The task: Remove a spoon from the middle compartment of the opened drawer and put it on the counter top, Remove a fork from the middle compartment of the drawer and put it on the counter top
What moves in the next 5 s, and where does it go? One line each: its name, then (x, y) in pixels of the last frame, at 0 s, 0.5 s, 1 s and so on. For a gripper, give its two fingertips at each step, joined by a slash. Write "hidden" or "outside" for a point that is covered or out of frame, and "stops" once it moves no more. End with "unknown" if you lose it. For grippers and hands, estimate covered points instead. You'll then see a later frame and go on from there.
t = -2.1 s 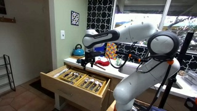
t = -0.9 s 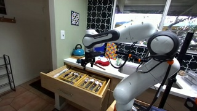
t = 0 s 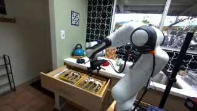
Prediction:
gripper: (98, 74)/(91, 76) (98, 74)/(91, 77) (97, 75)/(90, 77) (96, 75)/(89, 77) (91, 74)/(84, 75) (84, 74)/(77, 75) (82, 74)/(76, 75) (80, 74)/(74, 74) (78, 76)/(72, 76) (77, 77)/(71, 76) (75, 77)/(73, 77)

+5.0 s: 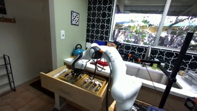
metal spoon: (75, 77) (75, 77) (75, 77) (75, 77) (75, 77) (75, 77) (75, 76) (76, 75) (77, 74) (83, 71) (86, 69)
gripper: (75, 77)/(73, 77) (76, 77)/(73, 77) (76, 77)/(75, 77) (76, 77)/(75, 77) (77, 76)/(75, 76) (76, 76)/(75, 76) (75, 75)/(75, 75) (75, 75)/(75, 75) (77, 73)/(77, 73) (84, 72)/(83, 72) (84, 71)/(84, 72)

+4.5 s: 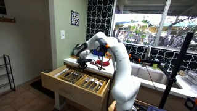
metal spoon: (83, 71) (86, 69) (89, 67) (93, 65) stops
gripper: (83, 72)/(83, 72) (84, 72)/(84, 72) (88, 67)/(88, 67) (92, 63)/(91, 63) (94, 63)/(94, 64) (94, 65)/(94, 66) (94, 65)/(93, 67) (93, 61)/(90, 65) (92, 61)/(87, 65) (91, 65)/(85, 68) (89, 74)/(82, 76)

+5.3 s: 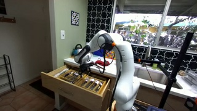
gripper: (89, 75)/(82, 77) (89, 76)/(82, 78) (87, 80)/(83, 80) (87, 81)/(81, 81) (85, 81)/(82, 81) (87, 80)/(83, 80) (88, 81)/(85, 81) stops

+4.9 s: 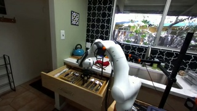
metal fork: (85, 82) (85, 82) (85, 82) (85, 82) (84, 82) (85, 81) (85, 79) (88, 76) (92, 73) (95, 69) (97, 68)
gripper: (87, 81)/(84, 81) (86, 82)/(83, 82) (86, 82)/(84, 82) (86, 83)/(85, 83) (85, 82)/(84, 82) (86, 80)/(85, 80) (86, 78)/(85, 78) (89, 75)/(88, 75) (91, 71)/(91, 71) (95, 67)/(95, 67) (96, 65)/(96, 65)

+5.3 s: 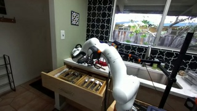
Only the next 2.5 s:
gripper: (95, 65)/(95, 66) (94, 66)/(94, 66) (94, 64)/(93, 67) (91, 60)/(87, 65) (91, 56)/(85, 59) (92, 54)/(86, 56)

